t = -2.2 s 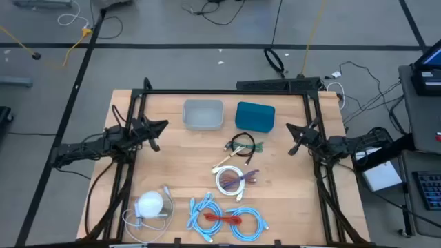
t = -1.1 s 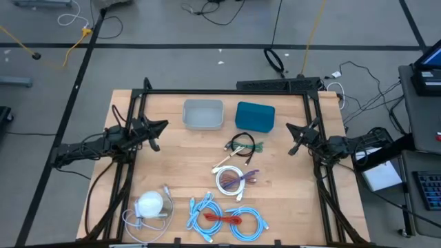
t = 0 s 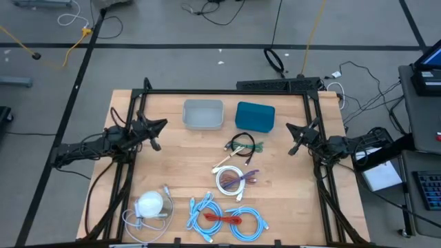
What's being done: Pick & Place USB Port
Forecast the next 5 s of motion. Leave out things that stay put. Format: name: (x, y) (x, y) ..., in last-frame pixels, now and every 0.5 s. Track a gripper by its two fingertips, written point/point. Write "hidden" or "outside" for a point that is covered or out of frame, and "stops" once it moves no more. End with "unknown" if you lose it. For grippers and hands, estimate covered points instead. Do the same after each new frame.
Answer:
robot's left gripper: (167, 120)/(168, 121) (163, 115)/(163, 116) (160, 113)/(161, 114) (157, 109)/(159, 110) (161, 112)/(162, 113) (158, 112)/(159, 113) (158, 103)/(159, 104) (163, 107)/(165, 108) (174, 117)/(175, 118) (176, 120)/(177, 121) (177, 120)/(178, 122)
robot's right gripper: (285, 126)/(285, 126) (285, 126)/(285, 126) (285, 126)/(285, 126) (287, 123)/(287, 123) (308, 108)/(308, 108) (278, 119)/(278, 119) (258, 129)/(258, 129) (238, 147)/(241, 140) (241, 173)/(242, 166) (252, 214)/(253, 208) (241, 213)/(243, 207)

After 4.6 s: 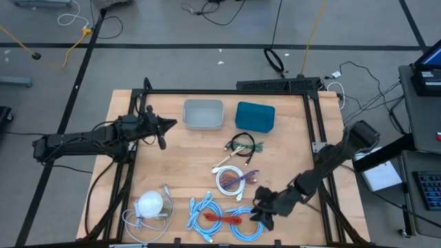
coiled blue cable: (247, 223) (244, 217) (244, 216) (242, 217) (240, 218) (240, 218) (240, 218) (240, 218) (240, 218) (241, 217) (245, 216)
robot's right gripper: (249, 220)/(250, 214) (238, 212)/(240, 206) (259, 209)/(261, 204) (257, 206)/(260, 200) (251, 210)/(254, 204) (249, 209)/(252, 204) (233, 215)/(236, 207) (245, 208)/(249, 201) (250, 209)/(255, 202) (247, 213)/(251, 206) (256, 209)/(257, 208)

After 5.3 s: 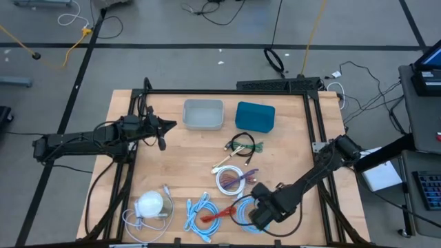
coiled blue cable: (251, 214) (237, 177) (224, 147) (219, 145) (218, 141) (212, 139) (209, 127) (206, 115) (199, 112) stops
robot's left gripper: (176, 122)/(177, 124) (174, 118)/(175, 119) (179, 111)/(180, 113) (200, 120)/(200, 132) (204, 127)/(204, 137) (205, 128)/(205, 141) (210, 135)/(210, 137) (205, 112)/(205, 113) (196, 109)/(196, 110) (200, 112)/(200, 113) (203, 115)/(203, 116)
robot's right gripper: (265, 204)/(266, 203) (261, 157)/(262, 156) (230, 134)/(231, 133) (225, 133)/(226, 132) (222, 133)/(223, 132) (217, 132)/(217, 131) (215, 134)/(216, 132) (216, 162)/(222, 154) stops

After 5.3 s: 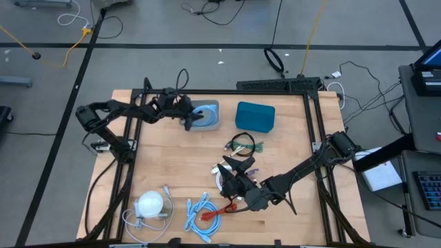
robot's left gripper: (202, 113)/(203, 117) (197, 104)/(201, 111) (200, 127)/(199, 132) (185, 154)/(186, 160) (182, 151)/(184, 158) (182, 150)/(183, 157) (185, 172)/(185, 178) (198, 188)/(198, 196) (199, 183)/(201, 193) (202, 189)/(204, 199) (203, 192)/(205, 201)
robot's right gripper: (218, 163)/(223, 156) (218, 163)/(224, 156) (221, 160)/(226, 153) (227, 145)/(235, 140) (242, 104)/(252, 100) (205, 135)/(207, 128) (240, 186)/(242, 180) (240, 177)/(244, 169) (242, 171)/(247, 163) stops

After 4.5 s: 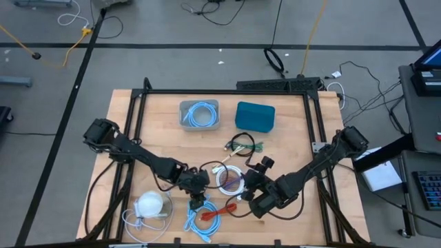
thin light blue cable bundle: (196, 211) (196, 211) (195, 210) (199, 187) (207, 172) (211, 173) (214, 172) (215, 170) stops
robot's left gripper: (202, 189)/(204, 199) (203, 192)/(205, 201) (204, 197)/(204, 197) (208, 181)/(208, 181) (208, 166)/(208, 166) (208, 172)/(208, 172) (212, 167)/(212, 167) stops
robot's right gripper: (241, 171)/(246, 164) (240, 171)/(245, 164) (240, 171)/(245, 164) (240, 170)/(244, 163) (231, 159)/(239, 152) (223, 175)/(225, 164) (217, 178)/(219, 167) (213, 170)/(215, 159) (210, 176)/(212, 164) (211, 174)/(212, 163) (211, 169)/(212, 164)

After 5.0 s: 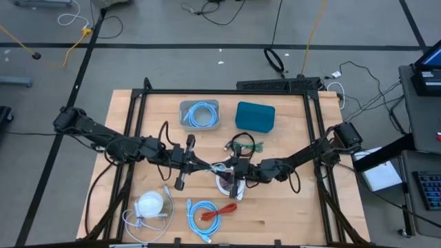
thin light blue cable bundle: (216, 168) (217, 168) (233, 143) (254, 95) (256, 76) hidden hidden hidden hidden (254, 121) (254, 121)
robot's left gripper: (211, 167)/(211, 167) (204, 175)/(203, 180) (192, 159)/(192, 166) stops
robot's right gripper: (211, 169)/(212, 164) (214, 166)/(214, 166) (241, 137)/(241, 137) (254, 92)/(254, 92) (252, 86)/(252, 86) (258, 115)/(258, 115) (259, 115)/(259, 115) (257, 117)/(260, 112) (232, 136)/(236, 128) (234, 170)/(235, 162) (244, 179)/(244, 171)

